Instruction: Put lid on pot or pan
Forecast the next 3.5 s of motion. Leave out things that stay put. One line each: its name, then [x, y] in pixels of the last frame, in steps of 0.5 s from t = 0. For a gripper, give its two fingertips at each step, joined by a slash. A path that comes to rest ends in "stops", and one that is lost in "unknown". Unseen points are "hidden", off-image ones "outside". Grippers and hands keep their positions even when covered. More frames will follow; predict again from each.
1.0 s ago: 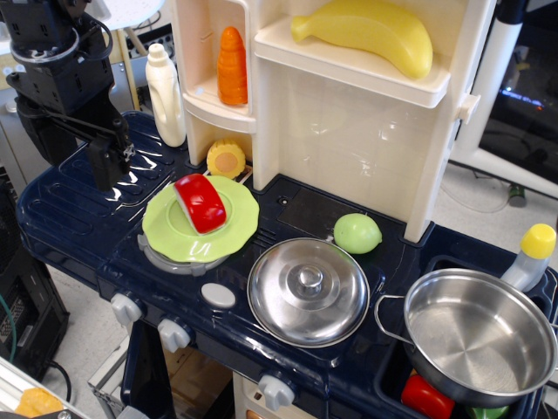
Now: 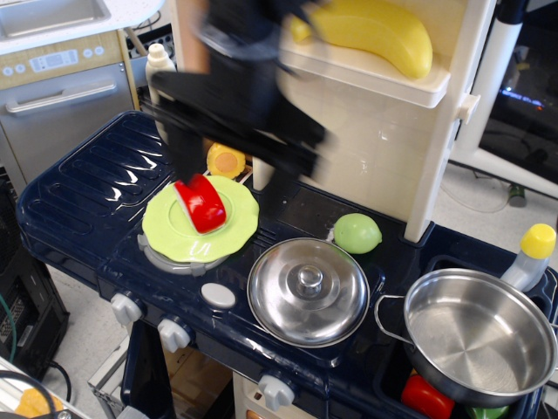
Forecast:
steel lid: [308, 292] [308, 292] [308, 292] [308, 292] [303, 289] [345, 296] [423, 312] [485, 324]
black robot gripper: [187, 184]/[269, 216] [275, 251]/[355, 283] [266, 263]/[340, 288] [278, 282]/[327, 298] [290, 285]/[316, 294] [333, 291]/[361, 301] [413, 304]/[440, 315] [476, 315]/[503, 326]

